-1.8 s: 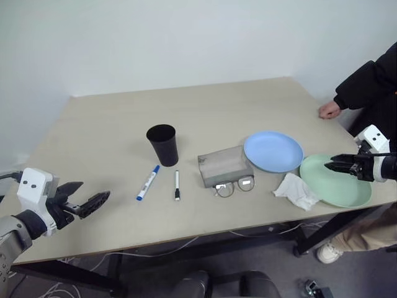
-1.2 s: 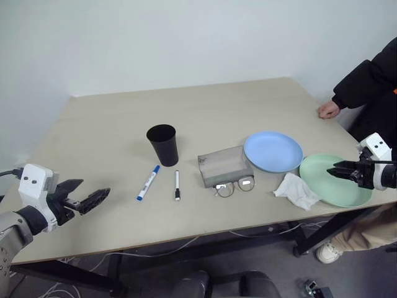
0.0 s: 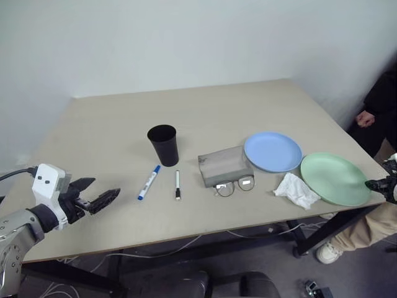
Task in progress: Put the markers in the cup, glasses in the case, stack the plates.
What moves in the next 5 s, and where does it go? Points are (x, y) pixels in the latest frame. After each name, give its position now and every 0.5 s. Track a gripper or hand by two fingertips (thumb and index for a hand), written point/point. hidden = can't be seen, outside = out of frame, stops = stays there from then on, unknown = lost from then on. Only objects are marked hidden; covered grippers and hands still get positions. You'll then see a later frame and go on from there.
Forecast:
green plate: (336, 179) (331, 180) (326, 172) (327, 140) (328, 143) (283, 136) (265, 136) (262, 138) stops
blue plate: (274, 151) (270, 151) (266, 148) (264, 134) (265, 140) (263, 144) stops
crumpled white tissue: (297, 192) (293, 192) (292, 191) (293, 192) (291, 191) (289, 190) (288, 190) (288, 189) (288, 189) (288, 189) (284, 183)
left gripper: (96, 179)/(120, 189) (100, 180)/(123, 192) (99, 180)/(124, 192) (99, 179)/(123, 191) (97, 180)/(122, 191) (97, 179)/(122, 190) (99, 176)/(124, 189) (101, 174)/(126, 188) (103, 174)/(128, 189) stops
right gripper: (365, 183)/(368, 187) (355, 180)/(360, 185) (354, 167)/(357, 171) (357, 134)/(360, 138) (357, 132)/(361, 136) (307, 126)/(310, 130) (287, 125)/(289, 130) (283, 142)/(284, 149) (282, 167)/(282, 178) (281, 188)/(280, 200) (280, 183)/(278, 191)
human hand: (357, 117)/(359, 124) (357, 119)/(360, 126) (356, 121)/(359, 127) (360, 118)/(363, 124) (351, 120)/(354, 126) (346, 120)/(349, 126) (344, 123)/(347, 129) (344, 124)/(347, 130) (345, 125)/(348, 130) (346, 125)/(350, 130) (350, 125)/(354, 129)

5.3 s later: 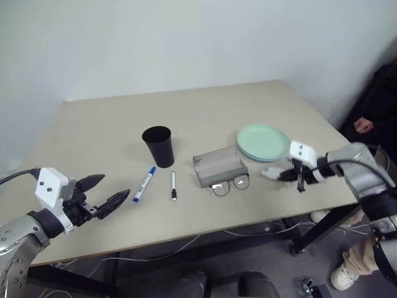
crumpled white tissue: (280, 173) (261, 129) (260, 137) (261, 141) stops
eyeglasses: (231, 185) (232, 185) (232, 185) (232, 185) (232, 185) (232, 185) (233, 186) (234, 188) (236, 189) (236, 183) (228, 154)
left gripper: (105, 175)/(130, 190) (106, 174)/(131, 189) (132, 171)/(153, 187) (165, 165)/(181, 184) (199, 163)/(210, 184) (226, 172)/(233, 193) (232, 180)/(237, 197) (234, 184)/(237, 195) (237, 185)/(238, 193) (237, 179)/(238, 183) (229, 151)/(230, 154)
right gripper: (279, 174)/(277, 179) (259, 133)/(256, 137) (254, 145)/(253, 153) (248, 156)/(248, 167) (246, 167)/(248, 180) (257, 174)/(259, 187) (262, 174)/(263, 188) (262, 173)/(263, 188) (262, 173)/(262, 188) stops
human hand: (354, 124)/(357, 129) (368, 137)/(372, 142) (374, 141)/(378, 148) (379, 147)/(382, 154) (379, 150)/(383, 157) (370, 142)/(374, 149) (368, 138)/(373, 145) outside outside (362, 140)/(367, 146) (362, 140)/(367, 147)

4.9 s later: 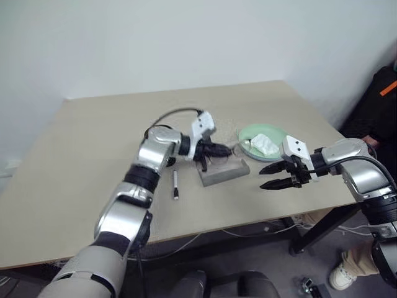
eyeglasses: (230, 153) (222, 160) (221, 163) (220, 166) (223, 174) (221, 179) (219, 177) (219, 178) (219, 178) (221, 180) (222, 184)
gray glasses case: (221, 166) (221, 166) (221, 166) (221, 166) (223, 173) (223, 178) (223, 178) (223, 178) (224, 179) (224, 181) (224, 186)
left gripper: (231, 150)/(232, 153) (222, 157)/(224, 161) (221, 160)/(223, 164) (221, 165)/(222, 168) (223, 175)/(224, 179) (220, 177)/(223, 185) (221, 168)/(225, 181) (220, 157)/(224, 170) (214, 153)/(217, 162) (214, 155)/(216, 162) (219, 167)/(221, 174)

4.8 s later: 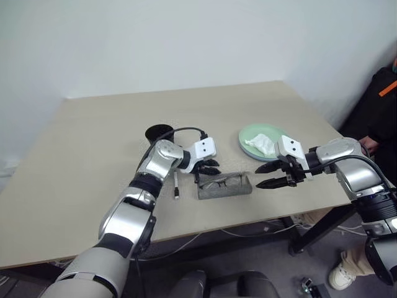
left gripper: (220, 165)/(221, 172) (219, 170)/(221, 178) (221, 171)/(223, 178) (221, 154)/(224, 161) (223, 171)/(225, 180) (221, 163)/(225, 169) (229, 169)/(232, 176) (234, 155)/(236, 163) (220, 150)/(224, 155) (216, 156)/(218, 160) (217, 166)/(219, 169)

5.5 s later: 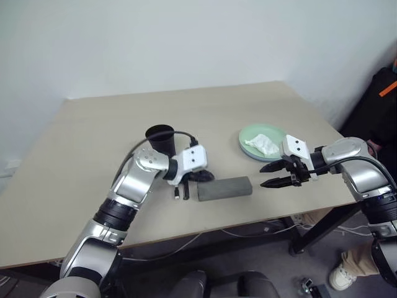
black-capped marker: (176, 184) (176, 184) (176, 184) (176, 184) (177, 185) (178, 185) (179, 185) (180, 185) (180, 185) (182, 185) (199, 135)
left gripper: (213, 175)/(215, 178) (181, 156)/(197, 165) (171, 161)/(191, 163) (170, 173)/(190, 176) (170, 178)/(187, 180) (173, 176)/(185, 180) (175, 172)/(190, 177) (176, 173)/(193, 178) (180, 174)/(195, 179) (187, 173)/(193, 176) (204, 130)/(208, 133)
right gripper: (259, 171)/(260, 185) (254, 171)/(256, 184) (252, 171)/(253, 185) (251, 172)/(252, 185) (251, 172)/(252, 186) (250, 172)/(251, 186) stops
human hand: (367, 143)/(371, 150) (372, 141)/(375, 145) (372, 140)/(375, 144) (373, 142)/(376, 145) (367, 139)/(370, 143) (362, 137)/(365, 140) (365, 138)/(368, 142) stops

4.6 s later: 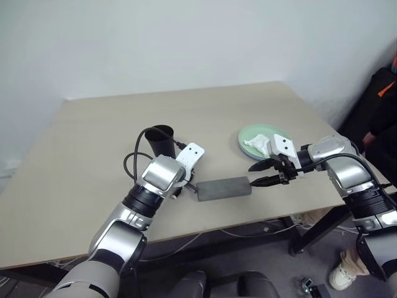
black-capped marker: (182, 185) (203, 123) (156, 86) (158, 118) (161, 145) (160, 147) (160, 147) (160, 147) (160, 147) (160, 147) (165, 146)
blue-capped marker: hidden hidden (148, 183) (148, 183) (148, 183) (146, 183) (148, 183) (149, 183) (149, 183) (151, 184) (173, 196)
left gripper: (188, 173)/(192, 176) (208, 120)/(212, 122) (154, 76)/(159, 76) (152, 89)/(167, 92) (150, 100)/(175, 107) (131, 129)/(159, 133) (141, 169)/(163, 181) (145, 170)/(159, 179) (145, 175)/(155, 184) (146, 181)/(153, 187) (166, 194)/(170, 200)

